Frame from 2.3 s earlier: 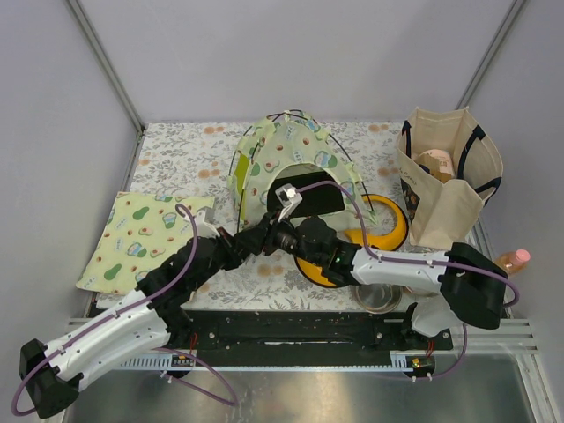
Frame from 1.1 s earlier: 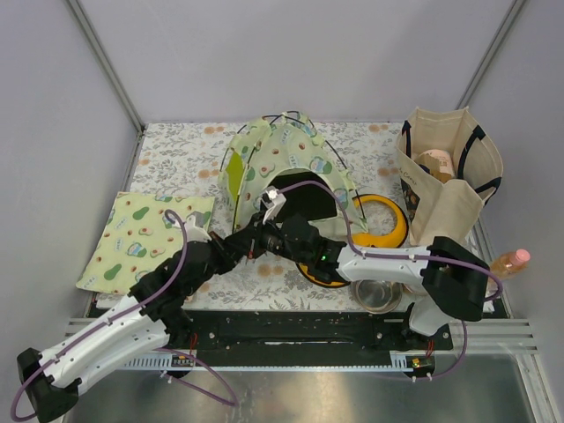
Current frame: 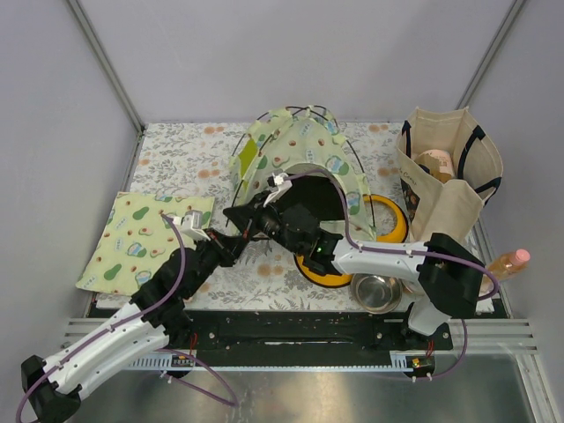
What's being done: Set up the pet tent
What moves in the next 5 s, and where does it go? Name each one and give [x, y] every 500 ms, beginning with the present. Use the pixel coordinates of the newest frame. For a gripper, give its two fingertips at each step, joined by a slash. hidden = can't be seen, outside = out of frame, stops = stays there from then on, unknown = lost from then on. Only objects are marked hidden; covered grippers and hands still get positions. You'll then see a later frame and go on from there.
green patterned pet tent: [301, 175] [311, 181] [316, 185] [318, 186] [319, 185] [320, 184] [322, 184] stops
robot's right gripper: [227, 207]/[227, 207] [233, 205]/[233, 205] [245, 213]/[245, 213] [248, 211]/[248, 211] [248, 209]/[248, 209] [248, 208]/[248, 208] [252, 205]/[252, 205] [253, 206]/[253, 206] [253, 205]/[253, 205] [252, 203]/[252, 203] [256, 205]/[256, 205]

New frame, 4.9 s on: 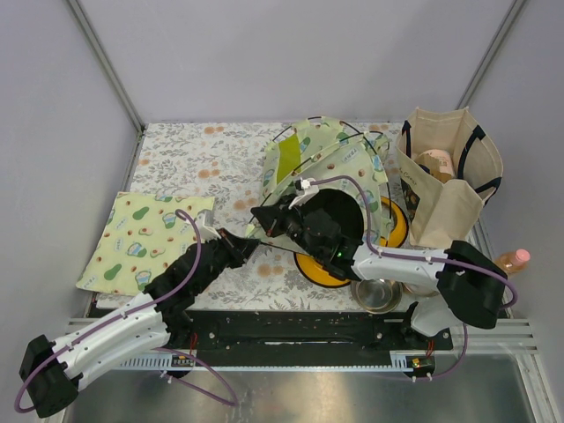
green patterned pet tent: [326, 186] [324, 185] [322, 185] [319, 186] [317, 188] [317, 188] [317, 188] [318, 188] [315, 188] [309, 189] [307, 189]
robot's right gripper: [255, 205]/[255, 205] [258, 208]/[258, 208] [257, 211]/[257, 211] [255, 214]/[255, 214] [255, 219]/[255, 219] [257, 222]/[257, 222] [253, 217]/[253, 217] [251, 217]/[251, 217] [250, 222]/[253, 220] [251, 206]/[261, 203] [249, 206]/[261, 202]

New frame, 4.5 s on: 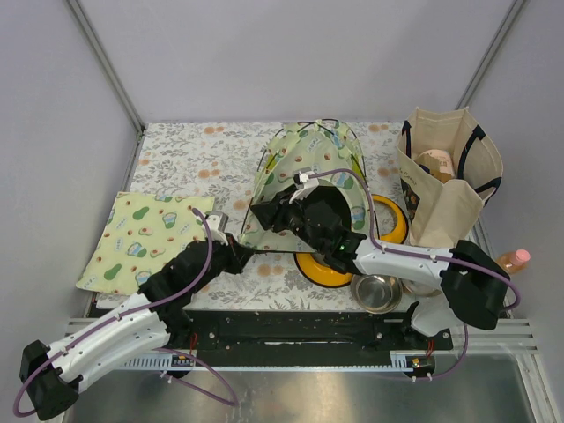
green patterned pet tent: [308, 189] [307, 189] [306, 189] [305, 189] [301, 188] [297, 187] [292, 187] [286, 185] [284, 185] [284, 184] [273, 176]
robot's left gripper: [253, 249]/[253, 249] [250, 250]/[250, 250] [249, 250]/[249, 250] [249, 250]/[249, 250] [246, 250]/[246, 250] [242, 250]/[242, 250] [240, 250]/[240, 251] [224, 240]/[231, 241] [205, 234]/[224, 232] [234, 226]/[255, 231] [254, 198]/[254, 198]
robot's right gripper: [252, 206]/[261, 203] [249, 206]/[260, 202] [249, 205]/[260, 202] [240, 202]/[246, 201] [239, 201]/[239, 201] [238, 204]/[238, 204] [236, 207]/[236, 207] [241, 230]/[241, 230] [237, 240]/[254, 231] [278, 227]/[302, 220] [306, 240]/[331, 234]

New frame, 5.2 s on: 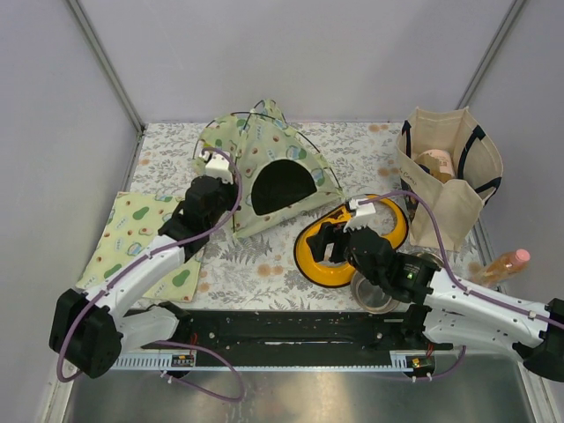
green patterned pet tent: [265, 171] [245, 172] [245, 172] [245, 172] [245, 172] [245, 172] [244, 171] [247, 163] [258, 154] [270, 161] [278, 165]
green patterned cushion mat: [147, 246] [147, 246] [147, 246] [147, 246] [147, 246] [147, 246] [151, 246] [161, 242] [170, 230] [190, 222] [251, 221]
robot's left gripper: [238, 185]/[238, 186] [199, 178]/[225, 178] [138, 203]/[167, 196] [116, 246]/[144, 240] [114, 259]/[141, 253] [125, 266]/[152, 260] [130, 269]/[156, 262] [125, 264]/[152, 258] [142, 258]/[169, 253] [108, 255]/[136, 247] [170, 248]/[195, 244]
robot's right gripper: [308, 238]/[333, 233] [287, 252]/[310, 246] [218, 296]/[240, 286] [194, 300]/[211, 296] [186, 302]/[196, 299] [183, 299]/[196, 293] [190, 289]/[190, 289] [206, 277]/[206, 277] [193, 259]/[193, 259] [171, 256]/[171, 256] [295, 250]/[295, 250]

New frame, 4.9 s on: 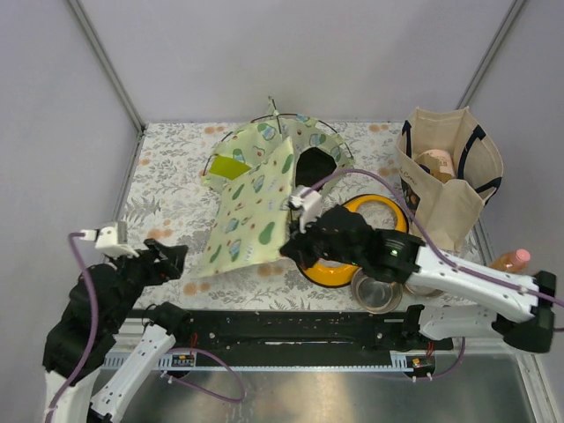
green patterned cushion mat: [250, 215] [255, 263] [257, 293] [255, 292] [247, 291] [237, 292] [232, 290] [233, 290] [233, 290] [234, 291] [237, 285]
robot's left gripper: [160, 248]/[186, 244] [216, 255]/[236, 249] [197, 256]/[219, 244] [192, 275]/[214, 257] [213, 265]/[227, 252] [227, 261]/[245, 248] [228, 257]/[246, 245] [235, 256]/[250, 246] [238, 261]/[256, 256] [241, 262]/[262, 260] [245, 261]/[245, 261]
robot's right gripper: [280, 249]/[280, 249] [328, 277]/[354, 263] [294, 256]/[322, 242] [270, 279]/[299, 272] [251, 283]/[277, 277] [235, 287]/[260, 280] [232, 284]/[255, 280] [242, 281]/[255, 282] [244, 279]/[259, 283] [249, 281]/[261, 283] [258, 280]/[275, 279]

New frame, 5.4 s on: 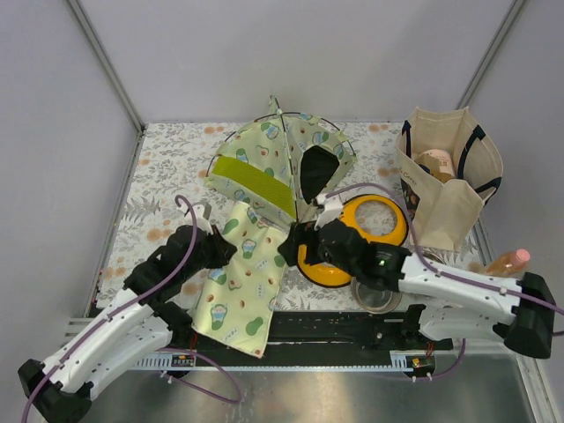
green patterned pet tent: [281, 167] [280, 168] [265, 170] [250, 168] [252, 168] [251, 168] [247, 168] [246, 168] [245, 168] [242, 166] [240, 166]
green patterned cushion mat: [241, 279] [237, 283] [235, 292] [238, 307] [246, 305] [253, 299] [271, 277] [285, 255] [276, 244] [265, 238] [261, 238]
robot's left gripper: [233, 248]/[234, 248] [224, 249]/[225, 249] [226, 258]/[227, 258] [234, 269]/[235, 269] [245, 267]/[246, 267] [252, 263]/[253, 263] [267, 241]/[268, 241] [271, 220]/[272, 219] [259, 215]/[260, 214] [240, 216]/[241, 216] [243, 210]/[244, 210]
robot's right gripper: [279, 248]/[305, 242] [278, 191]/[305, 184] [245, 185]/[265, 180] [230, 188]/[255, 183] [291, 156]/[316, 146] [287, 172]/[304, 159] [292, 186]/[317, 180] [317, 177]/[344, 176] [297, 216]/[317, 213] [286, 221]/[298, 220] [281, 218]/[281, 218]

